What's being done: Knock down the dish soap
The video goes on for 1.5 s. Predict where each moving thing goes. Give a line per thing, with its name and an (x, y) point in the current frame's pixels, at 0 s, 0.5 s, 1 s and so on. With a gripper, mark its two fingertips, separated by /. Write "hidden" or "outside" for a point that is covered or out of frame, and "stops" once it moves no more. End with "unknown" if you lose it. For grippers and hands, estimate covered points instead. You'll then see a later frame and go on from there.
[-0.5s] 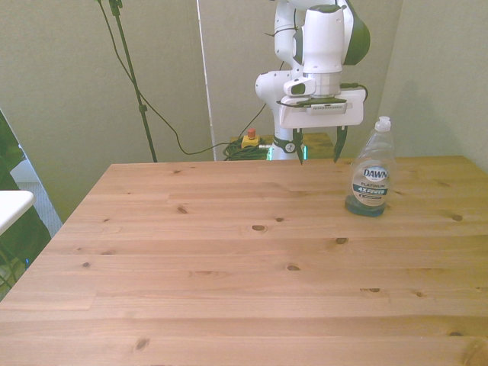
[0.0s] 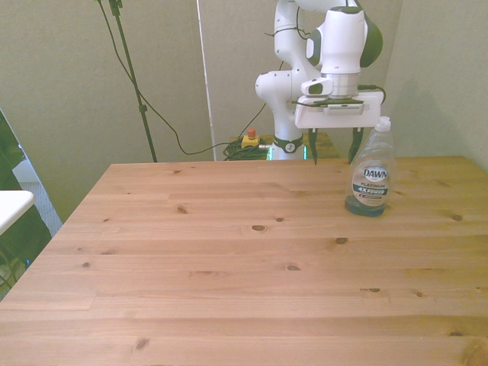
robot gripper: (316, 165)/(350, 164) (361, 151)/(390, 149) (376, 148)/(395, 148) (373, 154)/(379, 154)

